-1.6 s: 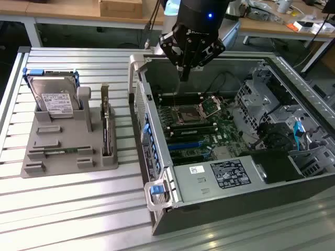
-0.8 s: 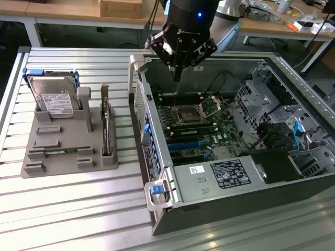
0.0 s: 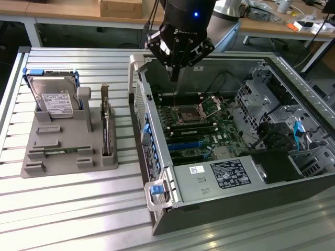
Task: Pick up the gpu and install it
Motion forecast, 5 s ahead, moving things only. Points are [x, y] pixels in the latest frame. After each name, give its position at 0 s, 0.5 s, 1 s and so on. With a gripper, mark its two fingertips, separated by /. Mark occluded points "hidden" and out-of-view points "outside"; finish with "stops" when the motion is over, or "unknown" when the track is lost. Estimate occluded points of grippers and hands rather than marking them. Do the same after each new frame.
gripper: [173, 80]/[173, 80] [172, 80]/[172, 80] [171, 80]/[171, 80] [170, 80]/[170, 80] [169, 80]/[169, 80] [168, 80]/[168, 80] [167, 80]/[167, 80] [166, 80]/[166, 80] [165, 80]/[165, 80] stops

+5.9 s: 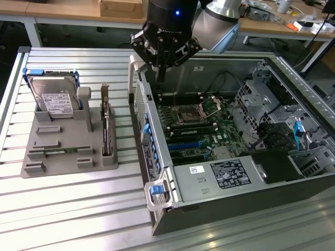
gripper: [160, 80]/[160, 80] [159, 80]/[158, 80] [157, 80]/[157, 80] [156, 80]/[156, 80] [155, 80]/[155, 80] [154, 80]/[154, 80] [151, 80]/[151, 80] [149, 80]/[149, 80] [145, 80]/[145, 80] [142, 80]/[141, 80] [138, 80]/[138, 80]

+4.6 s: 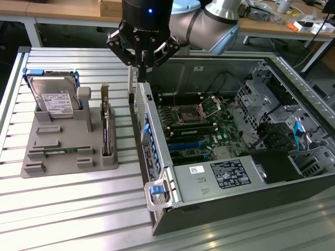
gripper: [141, 80]/[141, 80] [138, 80]/[137, 80] [129, 81]/[129, 81] [128, 81]/[127, 81] [127, 81]/[126, 81] [126, 81]/[125, 81] [124, 81]/[124, 81] [122, 81]/[122, 81] [120, 81]/[119, 81] [115, 81]/[115, 81] [108, 81]/[108, 81]

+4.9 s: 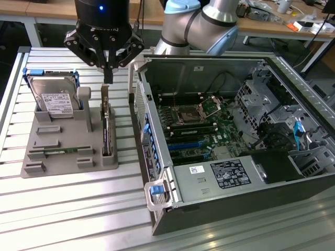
gripper: [109, 81]/[109, 81] [106, 81]/[106, 81] [106, 81]/[105, 81] [109, 82]/[102, 82] [114, 81]/[97, 81] [114, 83]/[97, 83] [114, 85]/[97, 85] [114, 87]/[97, 87] [114, 89]/[98, 89] [114, 90]/[98, 90] [114, 92]/[98, 92]

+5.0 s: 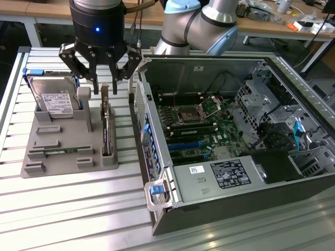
gripper: [114, 92]/[98, 92] [114, 94]/[98, 94] [114, 95]/[98, 95] [114, 96]/[98, 96] [114, 98]/[98, 98] [114, 99]/[99, 99] [114, 100]/[99, 100] [115, 102]/[99, 102] [115, 103]/[99, 103] [115, 105]/[99, 106] [115, 107]/[99, 107]

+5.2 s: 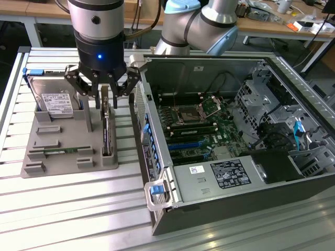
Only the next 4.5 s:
gripper: [115, 107]/[99, 107] [115, 108]/[99, 109] [115, 110]/[100, 110] [115, 111]/[100, 111] [115, 113]/[100, 113] [115, 115]/[100, 115] [115, 117]/[100, 117] [115, 118]/[100, 118] [115, 119]/[101, 120] [115, 121]/[101, 122]

